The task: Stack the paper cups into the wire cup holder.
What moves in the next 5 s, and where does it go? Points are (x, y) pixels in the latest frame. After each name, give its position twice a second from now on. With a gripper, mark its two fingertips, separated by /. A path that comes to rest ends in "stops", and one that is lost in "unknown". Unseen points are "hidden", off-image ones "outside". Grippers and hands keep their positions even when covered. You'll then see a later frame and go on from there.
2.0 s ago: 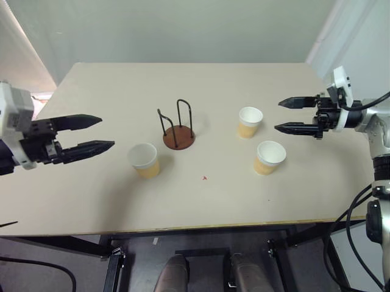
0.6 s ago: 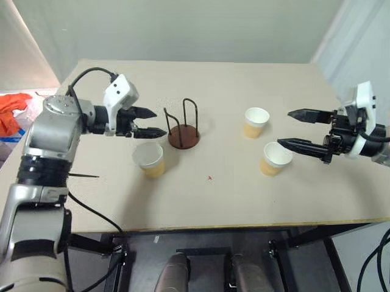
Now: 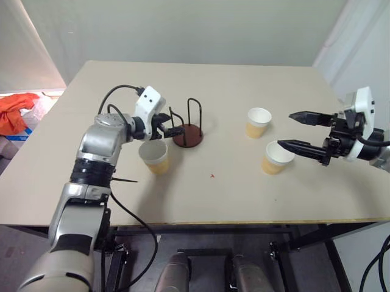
wire cup holder with wooden base: (186, 126) (188, 126) (207, 126) (218, 159) (222, 164) (220, 164) (217, 164) (210, 165) stops
yellow and white paper cup: (277, 158) (278, 158) (280, 159) (281, 159) (280, 158) (277, 157) (274, 155) (235, 107) (221, 140) (210, 162) (210, 162)
yellow and white paper cup: (258, 123) (259, 123) (261, 123) (261, 123) (260, 123) (257, 123) (254, 122) (246, 122) stops
yellow and white paper cup: (155, 157) (156, 157) (157, 157) (158, 158) (157, 158) (154, 159) (151, 159) (141, 164) stops
left gripper: (171, 117)/(185, 129) (188, 121)/(195, 127) (207, 123)/(208, 127) (216, 157)/(218, 160) (212, 149)/(216, 162) (188, 131)/(194, 158) (168, 131)/(170, 167) (149, 128)/(155, 162) (143, 133)/(151, 169) (148, 120)/(159, 150) (158, 114)/(171, 140)
right gripper: (289, 116)/(277, 142) (289, 116)/(275, 142) (289, 119)/(278, 147) (269, 144)/(267, 175) (276, 144)/(271, 172) (282, 147)/(278, 168) (275, 156)/(271, 162) (241, 113)/(238, 120) (228, 145)/(226, 153) (230, 123)/(236, 143) (248, 108)/(246, 127)

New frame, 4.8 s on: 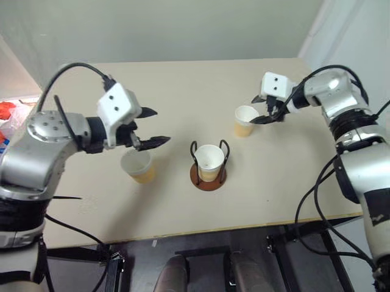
yellow and white paper cup: (246, 121) (247, 122) (244, 120) (214, 117) (210, 130) (213, 139) (211, 151) (209, 158) (210, 159) (213, 159) (218, 159)
yellow and white paper cup: (139, 165) (140, 164) (141, 164) (140, 165) (139, 164) (139, 164) (139, 164) (140, 163) (142, 163) (149, 158) (177, 151)
left gripper: (158, 113)/(171, 138) (158, 116)/(171, 142) (158, 117)/(171, 143) (140, 116)/(153, 146) (127, 130)/(138, 160) (121, 137)/(131, 167) (124, 140)/(133, 170) (132, 150)/(137, 174) (139, 160)/(142, 174) (149, 163)/(151, 169) (174, 155)/(176, 163)
right gripper: (251, 102)/(249, 122) (244, 116)/(242, 134) (242, 120)/(239, 128) (223, 117)/(220, 126) (219, 130)/(217, 139) (220, 141)/(218, 148) (215, 138)/(224, 157) (212, 120)/(225, 154) (210, 111)/(215, 145) (213, 105)/(211, 140) (248, 114)/(242, 150)

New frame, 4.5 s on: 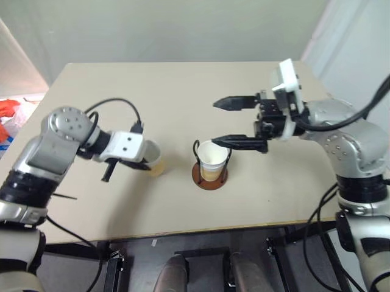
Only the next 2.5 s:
wire cup holder with wooden base: (211, 166) (216, 167) (221, 167) (225, 168) (220, 168) (216, 168)
yellow and white paper cup: (212, 163) (217, 163) (222, 164) (226, 164) (221, 165) (216, 165)
yellow and white paper cup: (213, 159) (218, 159) (223, 160) (227, 160) (221, 161) (217, 161)
yellow and white paper cup: (149, 158) (177, 151) (205, 145) (229, 144) (222, 152) (217, 156)
left gripper: (149, 163)/(151, 169) (174, 155)/(176, 163) (200, 147)/(200, 157) (225, 143)/(218, 151) (166, 138)/(166, 154) (120, 138)/(127, 156)
right gripper: (213, 105)/(211, 140) (248, 114)/(242, 150) (284, 123)/(273, 159) (310, 130)/(296, 167) (285, 121)/(281, 152) (271, 116)/(272, 141)

